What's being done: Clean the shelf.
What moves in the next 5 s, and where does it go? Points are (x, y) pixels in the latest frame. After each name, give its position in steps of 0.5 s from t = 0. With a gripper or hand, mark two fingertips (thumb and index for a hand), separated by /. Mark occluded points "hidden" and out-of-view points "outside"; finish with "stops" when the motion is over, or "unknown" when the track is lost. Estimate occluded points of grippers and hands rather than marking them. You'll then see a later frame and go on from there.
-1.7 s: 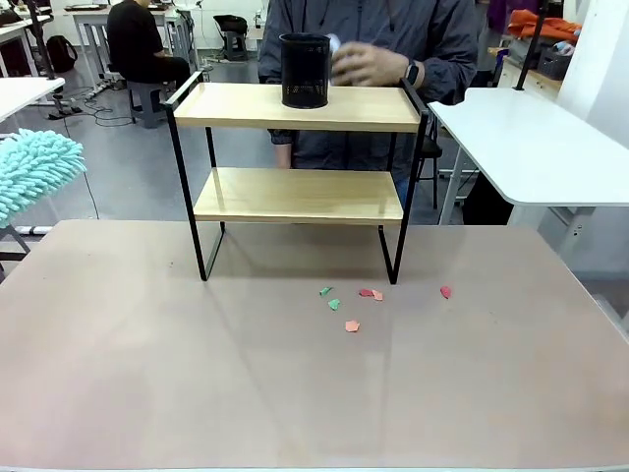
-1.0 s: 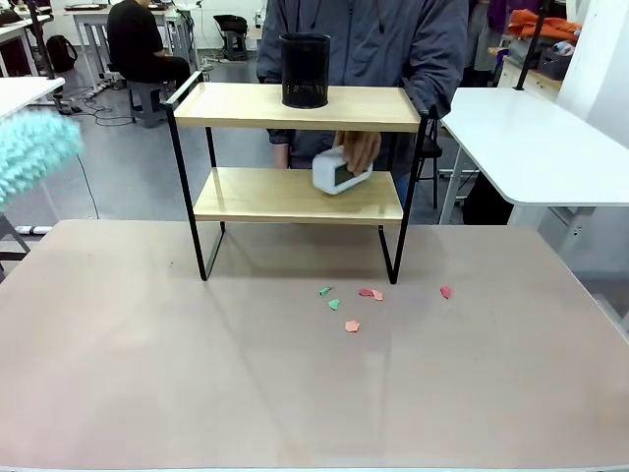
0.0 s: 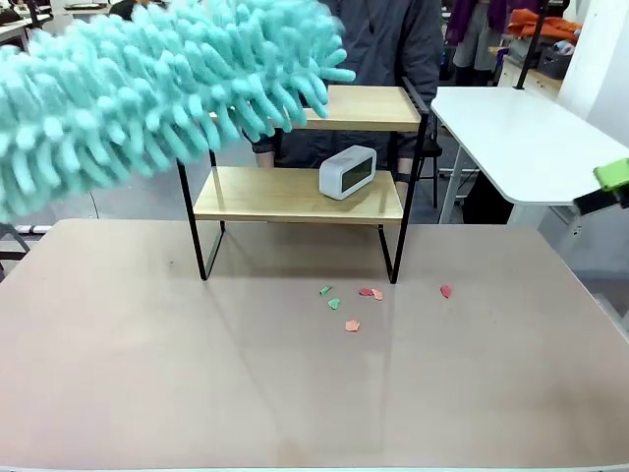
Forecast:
turquoise microfiber duster: (147, 103) (174, 193) (201, 282) (214, 318) (228, 349) (231, 330) (234, 335) (236, 335) (235, 333) (239, 339) (279, 303)
hand on the left: (273, 191)/(266, 206) (273, 191)/(266, 206) (273, 192)/(266, 206) (297, 192)/(290, 206) (312, 190)/(305, 205) (297, 191)/(290, 206) (291, 191)/(284, 206) stops
hand on the right: (396, 198)/(400, 213) (396, 197)/(399, 213) (395, 196)/(398, 212) (409, 212)/(413, 225) (425, 209)/(429, 224) (419, 205)/(423, 221) (416, 205)/(419, 221) (413, 206)/(416, 221) (413, 206)/(416, 221) (413, 206)/(416, 221) (411, 210)/(414, 224)
robot's left gripper: outside outside outside outside (41, 354)/(52, 360) (46, 341)/(57, 347) (53, 345)/(63, 352) (53, 344)/(63, 350) (54, 340)/(64, 346) (44, 314)/(76, 337) (25, 281)/(75, 318)
robot's right gripper: (577, 210)/(596, 179) (529, 207)/(553, 173) (425, 272)/(450, 239) (424, 270)/(453, 232) (389, 309)/(418, 269) (378, 354)/(402, 322) (385, 354)/(408, 321) (386, 356)/(395, 340) (386, 352)/(390, 345) (389, 354)/(393, 347) (392, 352)/(396, 346)

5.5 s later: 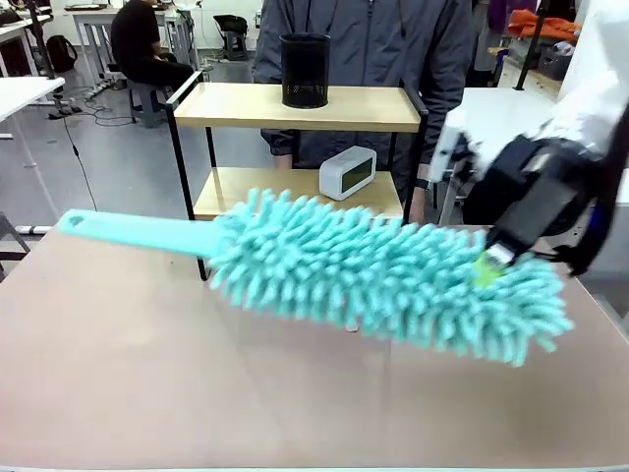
turquoise microfiber duster: (319, 267) (488, 122) (556, 96) (558, 150) (560, 205) (558, 202) (556, 199) (538, 122) (449, 34) (389, 34) (381, 35)
hand on the left: (291, 193)/(284, 207) (291, 193)/(284, 207) (291, 192)/(284, 207) (290, 192)/(283, 206) (290, 191)/(283, 206) (292, 190)/(285, 205) (294, 190)/(287, 205) (303, 189)/(296, 203) (301, 189)/(294, 204) (271, 195)/(264, 209) (268, 201)/(261, 214)
hand on the right: (410, 215)/(413, 227) (410, 213)/(413, 226) (420, 198)/(429, 214) (436, 173)/(455, 195) (453, 148)/(481, 176) (464, 146)/(485, 165) (474, 143)/(490, 154) (463, 124)/(464, 134) (423, 82)/(419, 89) (378, 74)/(377, 84) (370, 80)/(371, 88)
robot's left gripper: outside outside outside outside outside outside outside outside outside (7, 220)/(32, 275) (126, 153)/(116, 214)
robot's right gripper: (460, 299)/(467, 291) (615, 178)/outside outside outside (615, 240)/(619, 230) (607, 241)/(612, 229) (598, 247)/(613, 215) (603, 252)/outside (545, 250)/(571, 188) (423, 261)/(428, 204) (416, 243)/(421, 184)

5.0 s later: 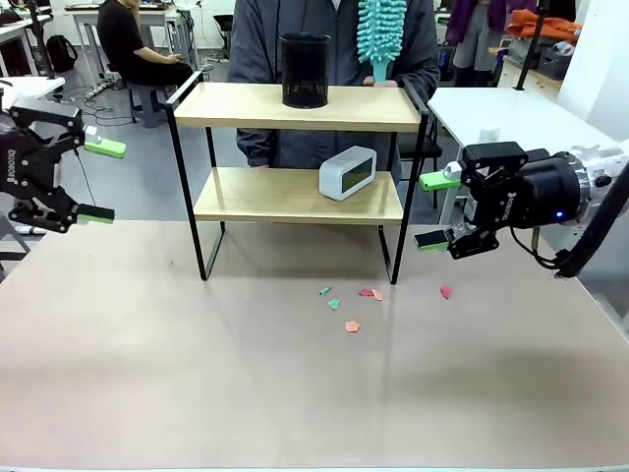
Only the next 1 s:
turquoise microfiber duster: (381, 35) (393, 33) (402, 31)
hand on the left: (268, 201)/(261, 214) (279, 196)/(272, 210) (288, 192)/(281, 206)
hand on the right: (370, 80)/(371, 88) (378, 77)/(380, 86) (385, 76)/(387, 85)
robot's left gripper: (126, 153)/(116, 214) (109, 174)/(102, 232) (108, 174)/(102, 232)

